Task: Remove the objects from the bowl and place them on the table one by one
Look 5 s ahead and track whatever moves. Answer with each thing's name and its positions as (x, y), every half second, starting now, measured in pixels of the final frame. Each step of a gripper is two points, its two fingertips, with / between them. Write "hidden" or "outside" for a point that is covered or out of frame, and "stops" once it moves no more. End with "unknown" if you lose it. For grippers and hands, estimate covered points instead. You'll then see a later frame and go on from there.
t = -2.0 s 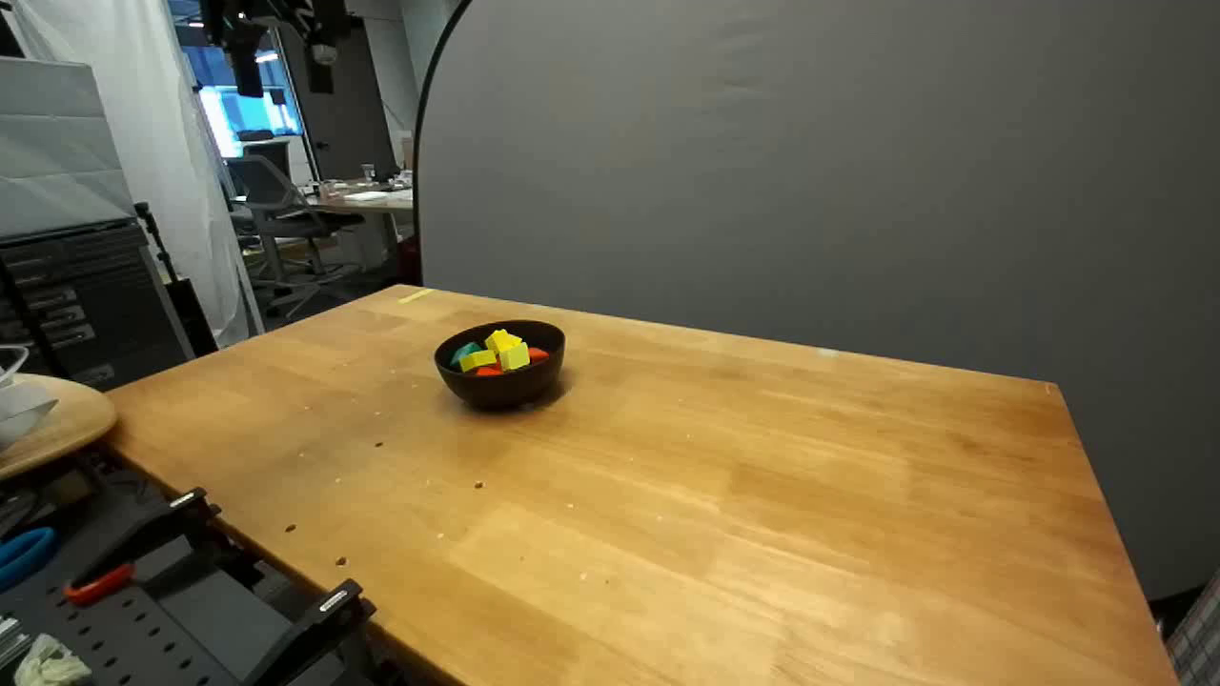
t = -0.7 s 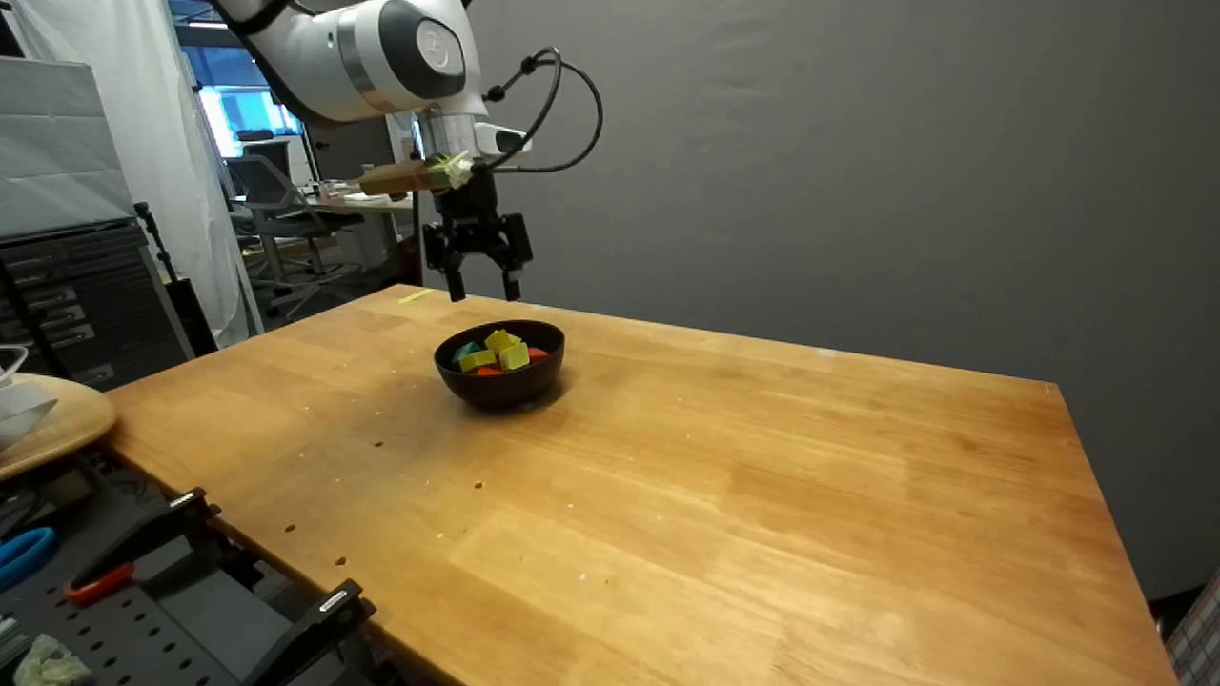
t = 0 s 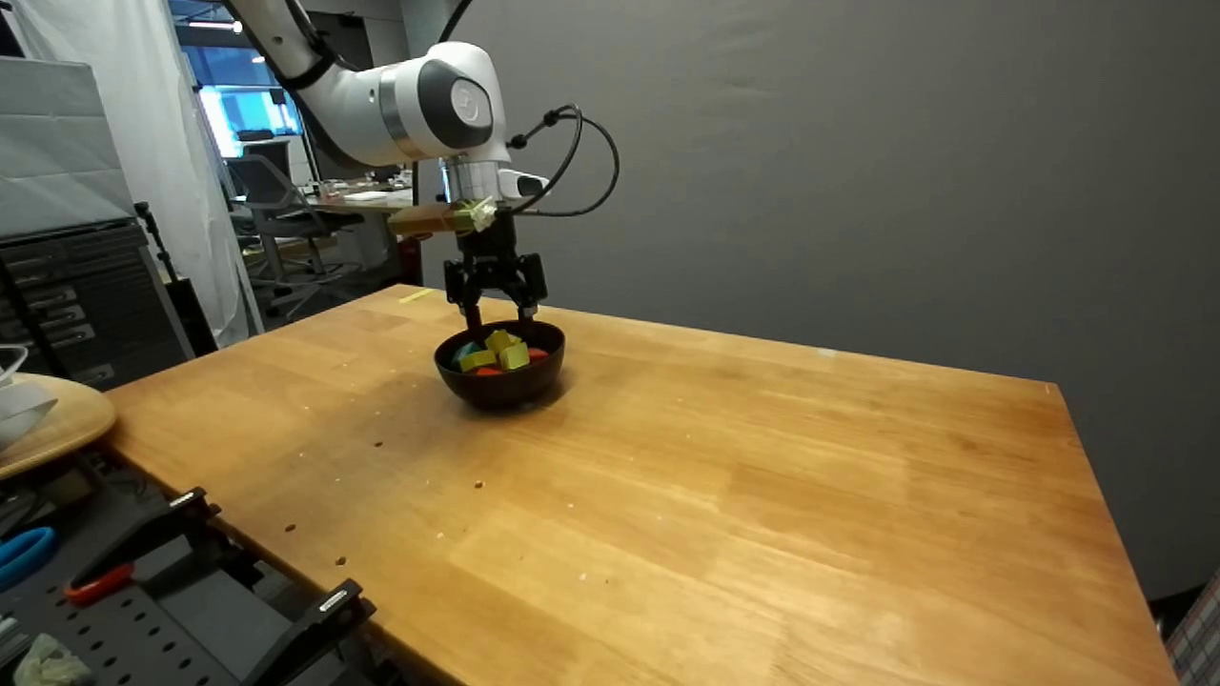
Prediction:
black bowl: (499, 364) (499, 364) (499, 364) (499, 364) (488, 362) (471, 365) (463, 368) stops
small teal block: (467, 354) (467, 353) (467, 353) (466, 353) (446, 356) (429, 366) stops
small yellow block: (478, 362) (475, 366) (475, 366) (474, 366) (465, 366) (454, 371) (442, 373) stops
pale yellow block: (513, 356) (513, 364) (513, 364) (512, 364) (503, 360) hidden hidden (480, 356) stops
large yellow block: (501, 345) (503, 345) (499, 347) (502, 345) (484, 345) (462, 353) (451, 353) (445, 351) stops
gripper: (529, 335)/(480, 334) (524, 349)/(495, 351) (513, 345)/(510, 346) (526, 341)/(496, 346) (519, 346)/(466, 353) (496, 377)/(447, 379) (483, 384)/(462, 384) (481, 372)/(478, 373) (484, 331)/(467, 332) (466, 322)/(420, 322) (464, 358)/(412, 356)

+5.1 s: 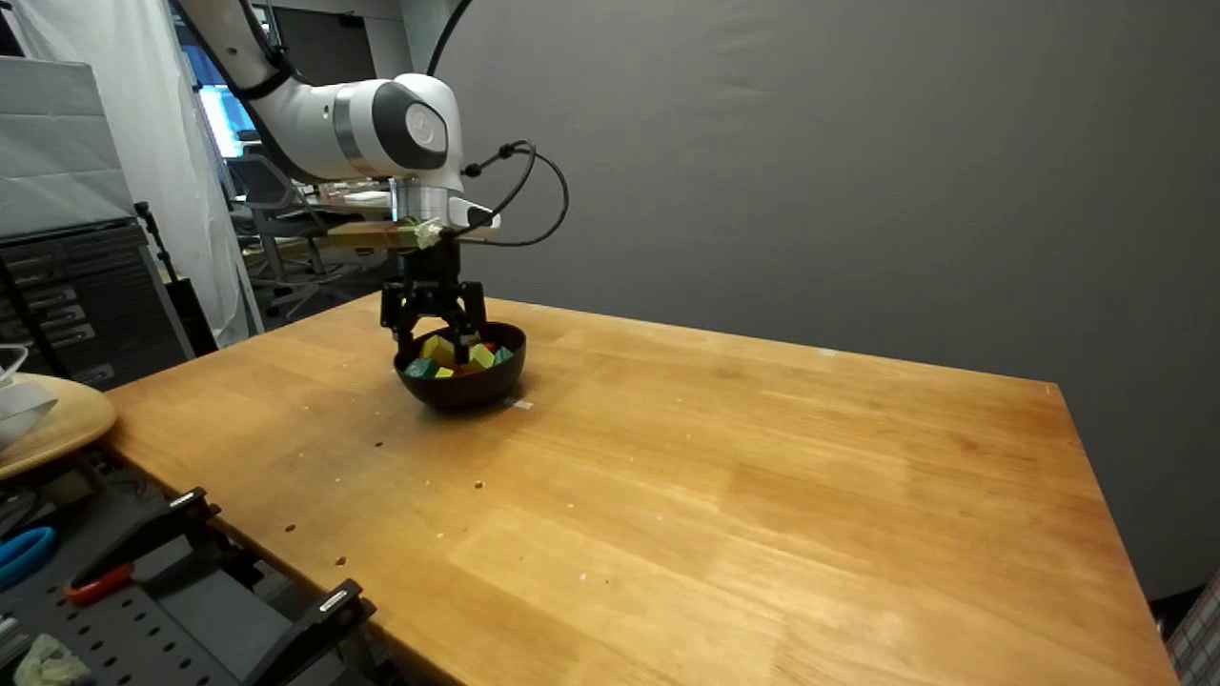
small teal block: (421, 368) (422, 356) (423, 344) (397, 282) (374, 249) (379, 308) (381, 335) stops
small yellow block: (442, 375) (442, 360) (442, 345) (418, 284) (395, 229) hidden hidden hidden hidden hidden hidden
gripper: (463, 364)/(411, 362) (455, 380)/(419, 381) (460, 371)/(423, 377) (438, 248)/(401, 258) (394, 249)/(358, 255) (412, 315)/(377, 319) (433, 281)/(379, 289) (467, 255)/(413, 260) (468, 278)/(414, 279) (474, 312)/(429, 305) (469, 326)/(426, 316)

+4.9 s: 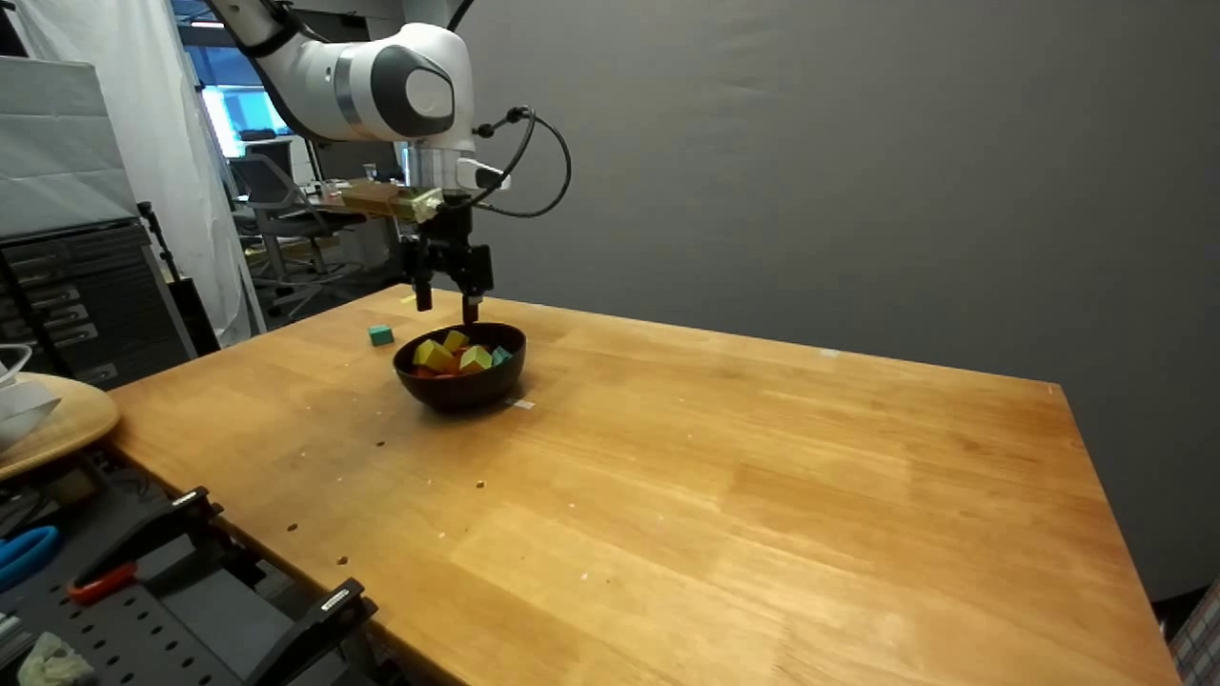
pale yellow block: (477, 358) (477, 358) (478, 359) (481, 359) (484, 360) (483, 359) (486, 353) (486, 353) (488, 352) (494, 351) (501, 353)
large yellow block: (433, 356) (433, 356) (433, 358) (434, 360) (435, 362) (433, 363) (433, 366) (433, 364) (442, 358) (452, 359) (454, 370)
gripper: (470, 322)/(427, 312) (464, 355)/(422, 342) (457, 366)/(419, 346) (461, 364)/(428, 338) (464, 382)/(433, 350) (459, 382)/(423, 354) (448, 380)/(418, 366) (443, 374)/(421, 365) (449, 355)/(433, 350) (466, 340)/(452, 334) (488, 337)/(486, 335)

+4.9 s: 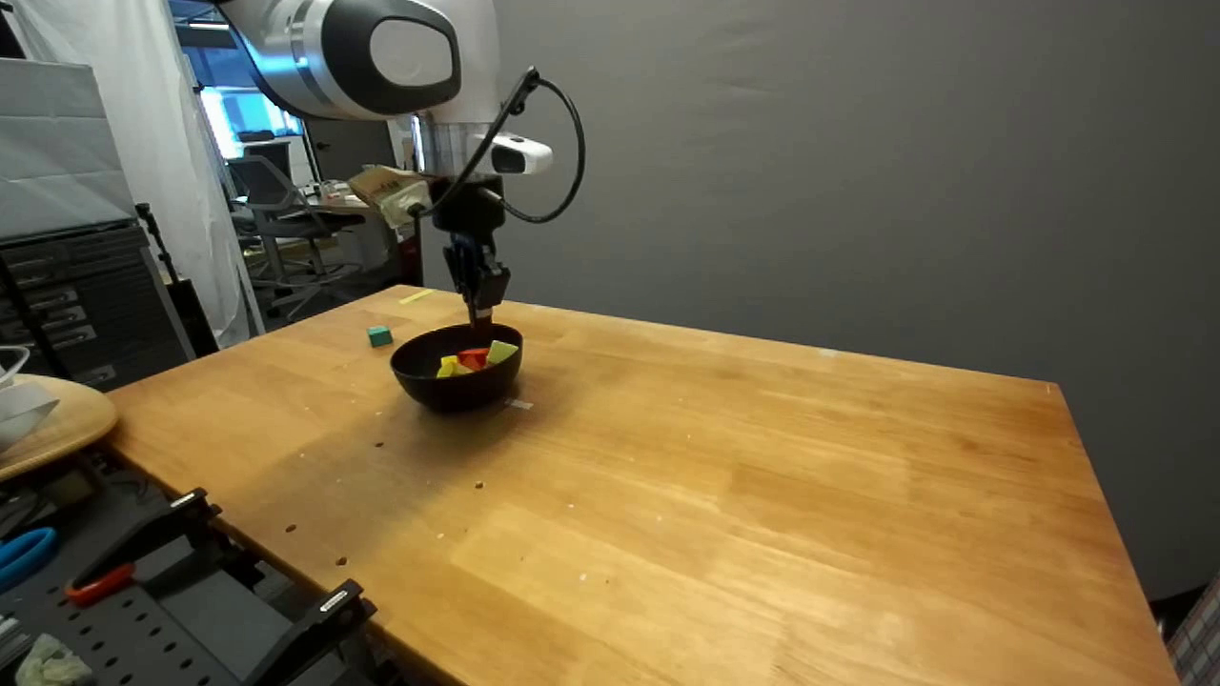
pale yellow block: (501, 353) (501, 353) (501, 353) (501, 353) (495, 356) (492, 354) (489, 352) (489, 338) (537, 371) (562, 413) (562, 466)
gripper: (485, 335)/(482, 333) (497, 368)/(491, 358) (484, 345)/(465, 325) (486, 328)/(463, 306) (509, 360)/(487, 337) (506, 364)/(492, 345) (497, 363)/(491, 354) (495, 330)/(488, 321) (552, 333)/(552, 323) (566, 414)/(569, 394) (558, 356)/(554, 322)

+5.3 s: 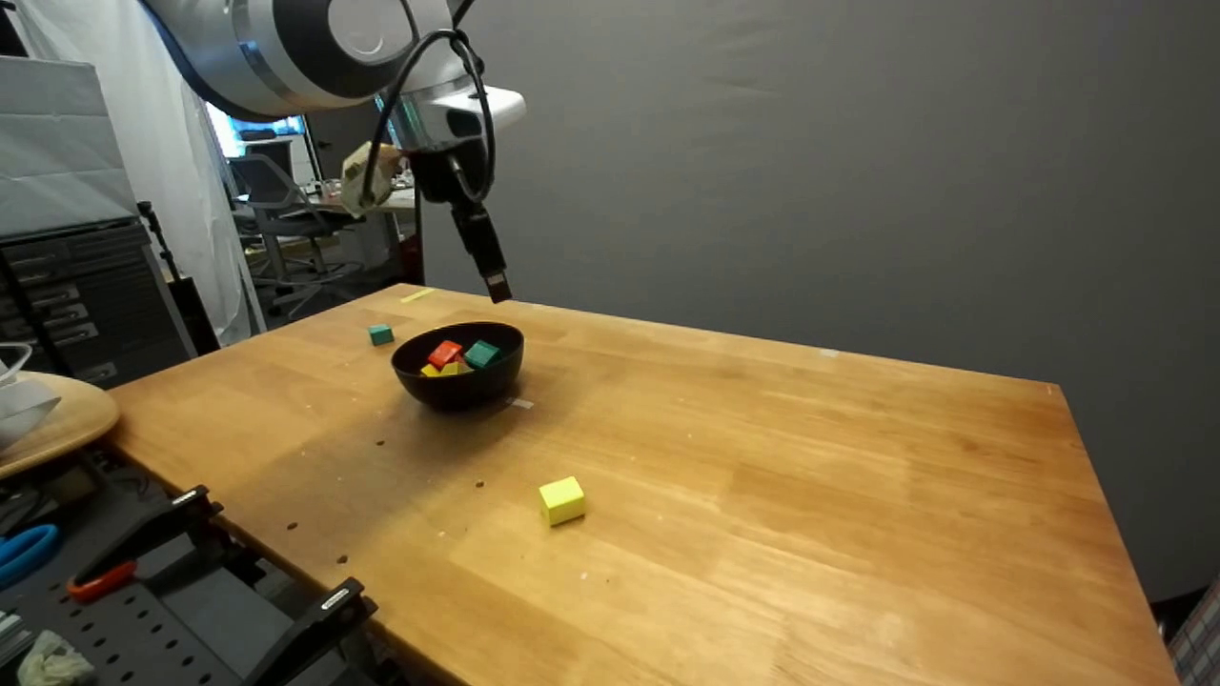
large yellow block: (452, 373) (452, 373) (452, 373) (442, 372) (435, 372) hidden hidden (440, 372) (445, 375) (405, 341) (358, 302)
gripper: (503, 299)/(487, 272) (459, 302)/(435, 276) (466, 347)/(444, 321) (460, 368)/(435, 346) (447, 382)/(417, 370) (435, 382)/(422, 379) (441, 375)/(433, 373) (459, 376)/(429, 372) (470, 389)/(443, 383) (470, 372)/(453, 368) (409, 300)/(392, 298)

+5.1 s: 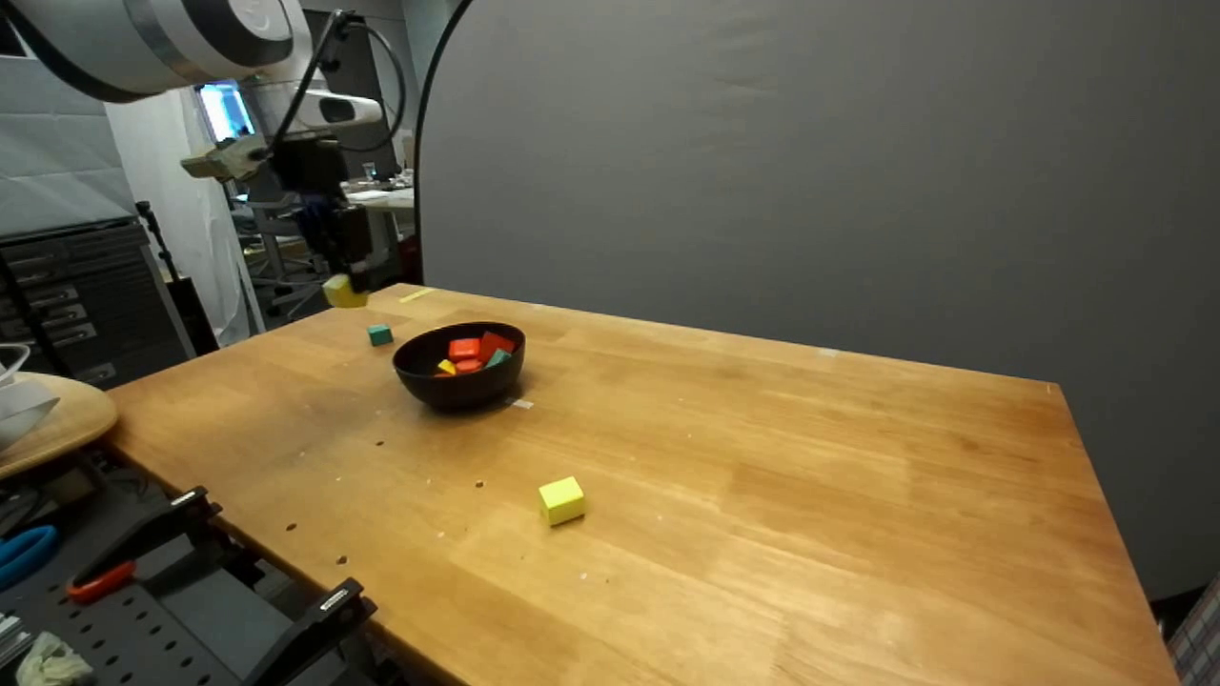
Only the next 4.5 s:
large yellow block: (345, 292) (265, 328) (297, 381) (335, 404) stops
gripper: (370, 290)/(353, 288) (283, 328)/(267, 320) (310, 372)/(288, 362) (342, 343)/(308, 331) (373, 300)/(336, 293) (416, 331)/(386, 311) (445, 331)/(418, 302) (452, 358)/(427, 329) (482, 377)/(458, 354) (507, 359)/(475, 352)

